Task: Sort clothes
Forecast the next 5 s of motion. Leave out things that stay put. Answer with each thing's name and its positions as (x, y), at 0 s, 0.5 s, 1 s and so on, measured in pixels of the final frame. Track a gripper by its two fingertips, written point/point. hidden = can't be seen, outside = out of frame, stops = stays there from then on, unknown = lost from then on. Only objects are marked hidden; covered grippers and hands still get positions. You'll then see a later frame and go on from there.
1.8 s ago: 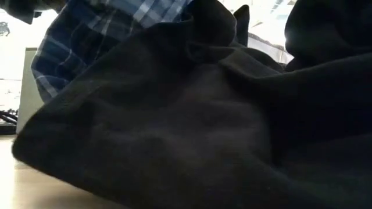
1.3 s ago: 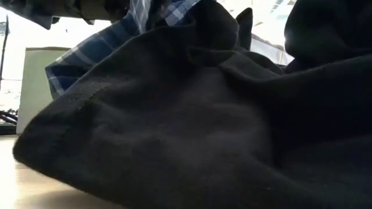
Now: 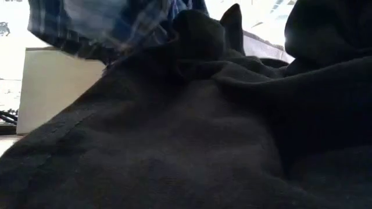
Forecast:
blue plaid garment: (122, 32) (113, 41) (93, 49) (125, 41) (175, 56) (164, 67) (161, 66) (165, 73) (166, 74) (163, 72) (158, 68)
black garment: (210, 125) (209, 129) (209, 129) (212, 135) (220, 140) (230, 146) stops
left gripper: outside outside outside outside outside (122, 23)/(127, 22) (113, 49)/(120, 48) (104, 64)/(113, 62) (103, 67)/(116, 64) (106, 54)/(118, 51) (105, 37)/(113, 33)
right gripper: outside outside outside outside outside (145, 13)/(149, 17) (143, 27)/(146, 34) (158, 25)/(160, 35) (169, 36)/(173, 42) (171, 48)/(176, 51) (165, 47)/(168, 49)

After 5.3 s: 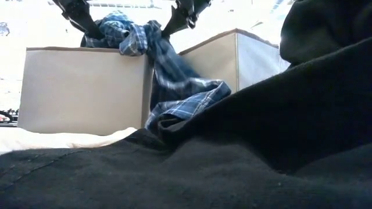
blue plaid garment: (158, 69) (159, 65) (158, 63) (154, 64) (148, 65) (147, 68) (140, 69) (127, 67) (121, 69) (122, 74) (122, 73)
left gripper: (102, 39)/(107, 37) (105, 36)/(109, 33) (107, 34)/(110, 31) outside (110, 16)/(114, 13) (131, 21)/(138, 15) (141, 28)/(144, 23) (116, 21)/(120, 19) (88, 52)/(93, 51) (94, 74)/(100, 72) (103, 77)/(109, 75)
right gripper: (160, 36)/(164, 38) (146, 14)/(149, 17) (138, 1)/(141, 4) (139, 2)/(142, 5) (140, 2)/(142, 5) (140, 4)/(142, 7) (144, 10)/(146, 13) (154, 22)/(156, 28) (152, 21)/(153, 31) (147, 13)/(148, 25) (149, 18)/(151, 30)

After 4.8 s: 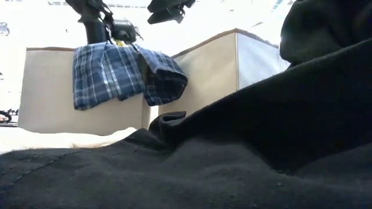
blue plaid garment: (122, 74) (122, 71) (122, 68) (122, 67) (122, 63) (122, 60) (121, 58) (120, 51) (122, 47) (125, 52) (129, 56)
left gripper: (102, 80)/(108, 78) (105, 73)/(111, 71) (108, 66)/(114, 64) (106, 52)/(112, 49) (98, 43)/(102, 41) (92, 48)/(99, 46) (96, 48)/(102, 45) (105, 31)/(109, 29) (111, 27)/(115, 25) (100, 49)/(107, 47) (90, 71)/(99, 69)
right gripper: (148, 9)/(148, 22) (152, 32)/(155, 42) (156, 56)/(161, 63) (155, 52)/(159, 56) (145, 26)/(148, 29) (139, 16)/(142, 18) (136, 15)/(139, 18) (134, 10)/(136, 13) (139, 3)/(143, 5) (144, 18)/(147, 21) (149, 34)/(151, 37)

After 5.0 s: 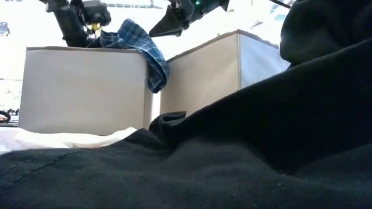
blue plaid garment: (129, 56) (129, 56) (129, 56) (125, 55) (114, 58) (107, 66) (106, 70) (105, 74) stops
left gripper: (90, 71)/(99, 69) (107, 37)/(113, 35) (115, 43)/(120, 40) (114, 40)/(119, 37) (99, 48)/(106, 46) (90, 68)/(98, 66) (89, 67)/(98, 65) (89, 66)/(99, 64) (83, 38)/(87, 36) (57, 17)/(60, 16) (33, 22)/(50, 25)
right gripper: (149, 34)/(151, 37) (148, 35)/(151, 38) (145, 33)/(148, 36) (144, 32)/(146, 35) (149, 35)/(151, 38) (156, 34)/(159, 37) (163, 24)/(169, 29) (170, 14)/(179, 20) (177, 12)/(186, 18) (182, 12)/(190, 18) (183, 12)/(191, 18)

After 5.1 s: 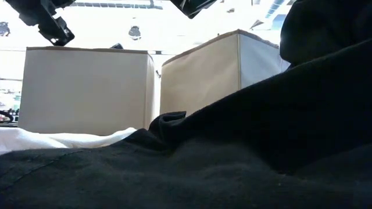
white socks with tag: (58, 140) (58, 140) (58, 140) (58, 140) (58, 140) (62, 134) (81, 104) (80, 85) (85, 75) (80, 68) (66, 63)
left gripper: (29, 24)/(49, 28) (40, 23)/(60, 29) (51, 38)/(71, 45) (60, 90)/(80, 93) (66, 140)/(83, 139) (70, 124)/(77, 122) (74, 54)/(80, 50) (74, 28)/(80, 24) outside outside outside
right gripper: (183, 12)/(191, 18) (183, 12)/(191, 18) (183, 12)/(191, 18) (183, 12)/(191, 18) (183, 12)/(191, 18) (182, 13)/(190, 19) (174, 17)/(185, 24) (147, 40)/(152, 45) (111, 15)/(117, 18) (90, 0)/(96, 2) outside

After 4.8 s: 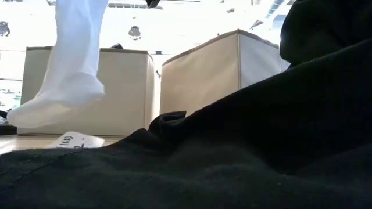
white socks with tag: (69, 67) (63, 58) (116, 38) (183, 13) (199, 10) hidden hidden hidden hidden hidden hidden
left gripper: outside outside outside (84, 23)/(96, 24) (78, 49)/(90, 48) (79, 47)/(91, 46) (80, 45)/(92, 45) (81, 44)/(92, 45) (81, 44)/(92, 44) (83, 40)/(94, 42) (83, 40)/(94, 42)
right gripper: outside outside outside outside outside (222, 32)/(226, 31) (218, 64)/(224, 65) (221, 87)/(228, 88) (224, 61)/(233, 62) (210, 87)/(219, 88) (216, 90)/(225, 92)

